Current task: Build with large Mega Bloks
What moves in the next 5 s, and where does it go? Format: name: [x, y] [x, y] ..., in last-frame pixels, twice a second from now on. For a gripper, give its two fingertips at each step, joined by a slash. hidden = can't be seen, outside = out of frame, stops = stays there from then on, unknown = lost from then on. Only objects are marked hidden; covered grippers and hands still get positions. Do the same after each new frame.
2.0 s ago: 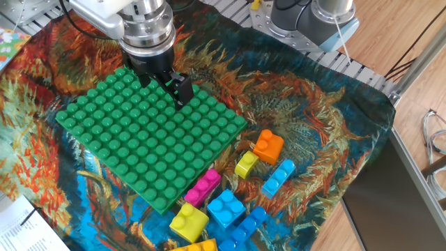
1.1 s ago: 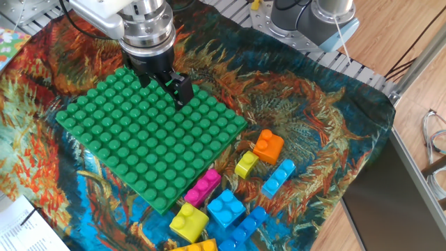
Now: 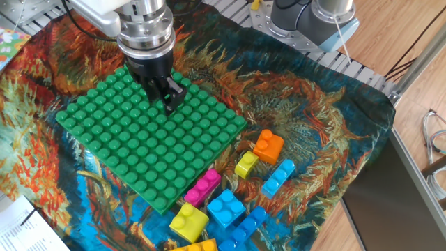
white printed paper: [25, 229] [25, 229] [25, 229] [21, 231] [13, 234] [11, 236] stops
gripper: [170, 112]/[156, 101] [166, 114]/[156, 107] [165, 114]/[156, 107] [167, 117]/[157, 110] [166, 116]/[156, 109] [163, 123]/[151, 115] [163, 129]/[151, 121] [172, 112]/[160, 105] [170, 112]/[156, 104] [167, 114]/[152, 106] [173, 138]/[158, 129]

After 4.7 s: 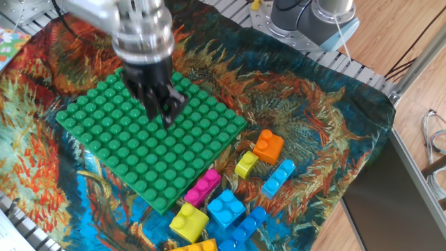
gripper: [169, 124]/[154, 115] [175, 142]/[160, 133] [181, 148]/[165, 139] [189, 164]/[173, 154] [193, 168]/[175, 157] [197, 179]/[181, 167] [204, 183]/[184, 171] [207, 189]/[189, 177] [207, 193]/[187, 180] [209, 192]/[190, 178] [209, 190]/[191, 176]

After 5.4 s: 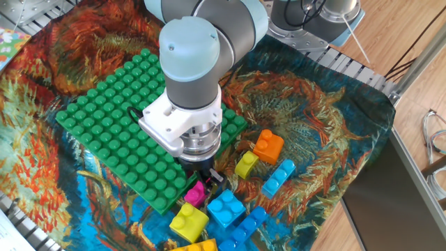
pink three-stud block: [203, 188] [203, 188] [203, 188] [203, 188] [203, 188] [203, 187] [200, 181] [197, 174] [194, 169] [190, 162] [184, 157]
gripper: [209, 191]/[192, 177] [209, 190]/[191, 176] [209, 190]/[192, 176] [211, 195]/[194, 180] [206, 193]/[197, 185] [207, 189]/[198, 181] [203, 180]/[194, 173] [201, 175]/[191, 168] [195, 167]/[185, 160] [193, 164]/[184, 156] [187, 157]/[178, 149]

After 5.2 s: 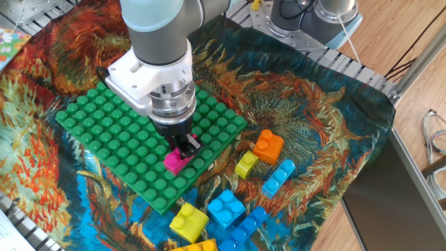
pink three-stud block: [182, 155] [180, 157] [180, 158] [180, 159] [179, 159] [179, 161] stops
gripper: [185, 157]/[176, 149] [182, 160]/[173, 152] [183, 161]/[174, 154] [182, 160]/[174, 153] [182, 160]/[173, 153] [182, 163]/[174, 156] [182, 165]/[173, 158] stops

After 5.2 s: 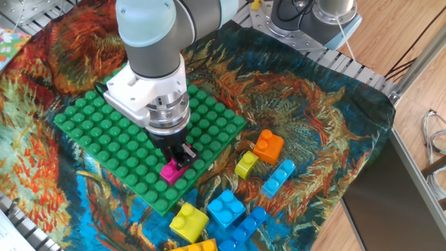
gripper: [181, 168]/[172, 162] [180, 165]/[166, 157] [178, 159]/[167, 153] [180, 159]/[170, 153] [180, 161]/[171, 155] [181, 162]/[172, 156] [182, 160]/[172, 154] [182, 158]/[172, 152] [182, 158]/[172, 151] [177, 154]/[167, 148] [173, 156]/[164, 150]

